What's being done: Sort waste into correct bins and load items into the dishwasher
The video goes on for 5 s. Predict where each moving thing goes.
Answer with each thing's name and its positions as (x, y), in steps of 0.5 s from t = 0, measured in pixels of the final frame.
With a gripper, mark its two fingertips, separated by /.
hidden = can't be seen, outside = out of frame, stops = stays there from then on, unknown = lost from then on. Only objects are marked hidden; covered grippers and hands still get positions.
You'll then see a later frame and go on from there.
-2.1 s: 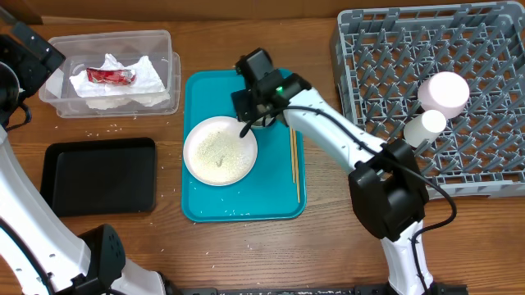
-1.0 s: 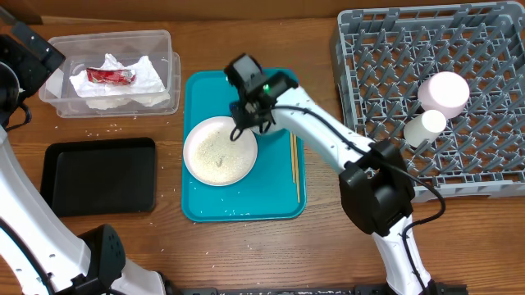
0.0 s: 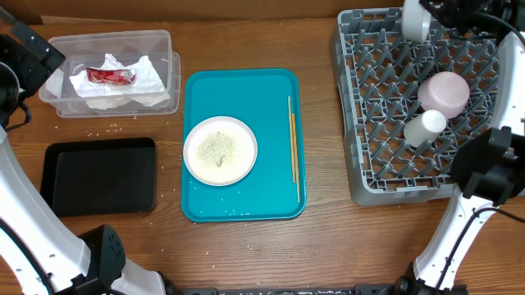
small grey bowl: (415, 19) (401, 23) (417, 31) (416, 56) stops
robot's left gripper: (9, 96)/(48, 50) (9, 96)/(48, 50) (9, 96)/(48, 50) (9, 96)/(48, 50) (9, 96)/(48, 50) (9, 96)/(48, 50) (9, 96)/(48, 50) (53, 82)/(80, 35) (236, 98)/(284, 88) (270, 132)/(301, 134) (260, 142)/(278, 139)
robot's right gripper: (421, 1)/(421, 1) (410, 11)/(410, 11) (438, 20)/(438, 22) (515, 2)/(514, 12) (392, 29)/(400, 36) (275, 104)/(314, 102) (376, 62)/(424, 72) (466, 54)/(516, 77) stops

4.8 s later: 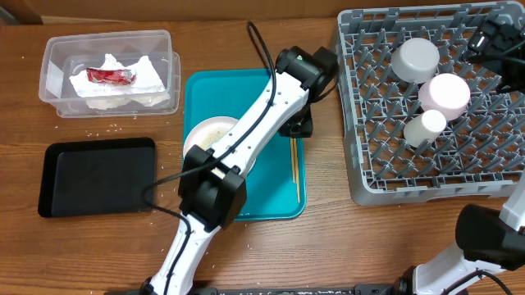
pale pink plate: (220, 151) (220, 151) (220, 151) (220, 151) (217, 153) (213, 147) (178, 133) (140, 131) (116, 139) (92, 147) (94, 145)
white rice: (218, 152) (218, 152) (218, 152) (218, 152) (216, 154) (212, 148) (177, 135) (141, 138) (117, 153) (93, 167) (94, 173)
robot's left gripper: (266, 136)/(290, 135) (251, 142)/(268, 138) (251, 143)/(264, 139) (250, 142)/(259, 140) (253, 142)/(253, 142) (248, 144)/(248, 144) (212, 107)/(212, 107) (168, 105)/(169, 105) (127, 108)/(127, 108) (93, 110)/(93, 110) (86, 106)/(86, 106)

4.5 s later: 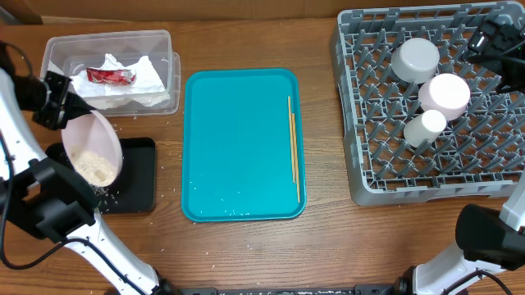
pale pink plate: (92, 147) (94, 145) (96, 142) (98, 138) (98, 140) (148, 143) (226, 147) (235, 153) (239, 155) stops
white rice: (93, 167) (94, 173) (96, 179) (97, 184) stops
robot's left gripper: (93, 110)/(93, 110) (86, 106)/(86, 106) (77, 126)/(77, 126) (69, 112)/(69, 112) (70, 113)/(70, 113) (166, 110)/(166, 109) (264, 137)/(264, 137) (262, 145)/(286, 143) (201, 79)/(243, 65) (87, 76)/(122, 43) (80, 78)/(114, 44)
robot's right gripper: (467, 54)/(516, 77) (467, 54)/(516, 77) (467, 54)/(516, 77) (467, 54)/(516, 77) (467, 54)/(516, 77) (467, 54)/(516, 77) (467, 54)/(516, 77) (468, 40)/(517, 64) (379, 38)/(414, 58) (267, 133)/(292, 134) (260, 148)/(282, 150)

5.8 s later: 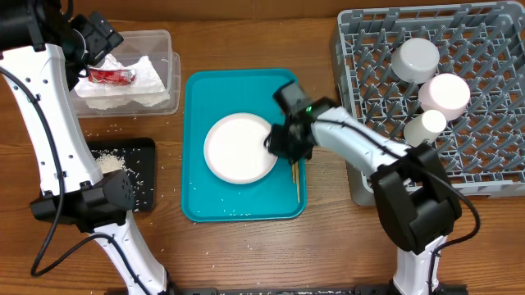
pale pink plate: (241, 148) (371, 18) (403, 25) (387, 43) stops
robot's right gripper: (276, 154)/(277, 154) (416, 36)/(416, 36) (448, 37)/(449, 37) (423, 48)/(424, 48) (362, 39)/(409, 44) (286, 113)/(308, 112) (278, 143)/(292, 142) (279, 157)/(294, 155) (272, 135)/(289, 133) (276, 138)/(292, 136) (278, 141)/(280, 141)

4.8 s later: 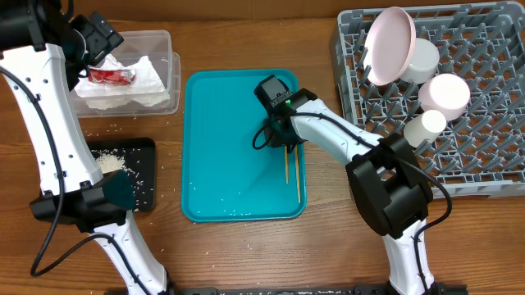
wooden chopstick: (285, 140) (277, 137) (345, 80) (363, 97) hidden hidden hidden hidden hidden hidden hidden
wooden chopstick: (296, 158) (296, 158) (296, 158) (296, 158) (295, 158) (292, 159) (290, 159) (309, 134) (374, 69) (362, 98) (362, 98)
robot's right gripper: (277, 140)/(289, 138) (278, 135)/(278, 135) (369, 69)/(369, 69) (351, 83)/(383, 84) (296, 113)/(323, 114) (280, 151)/(301, 148) (284, 155)/(294, 154) (301, 112)/(301, 112) (382, 62)/(383, 62) (364, 75)/(383, 76) (381, 72)/(410, 80)

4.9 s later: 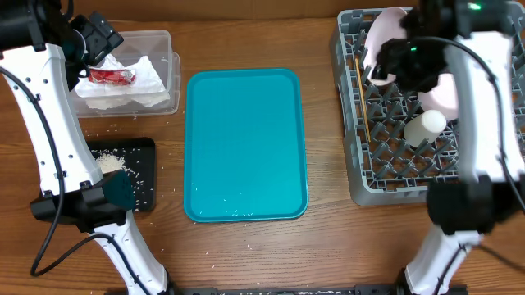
robot's left gripper: (80, 78)/(115, 45) (80, 78)/(115, 45) (80, 78)/(115, 45) (80, 78)/(115, 45) (80, 78)/(115, 45) (80, 78)/(115, 45) (80, 78)/(115, 45) (80, 78)/(115, 45) (80, 78)/(115, 45) (98, 95)/(143, 76) (127, 148)/(171, 134)
robot's right gripper: (375, 76)/(400, 83) (373, 172)/(421, 183) (395, 208)/(445, 213) (412, 196)/(463, 192) (377, 162)/(418, 158) (389, 160)/(430, 158) (389, 164)/(431, 166) stops

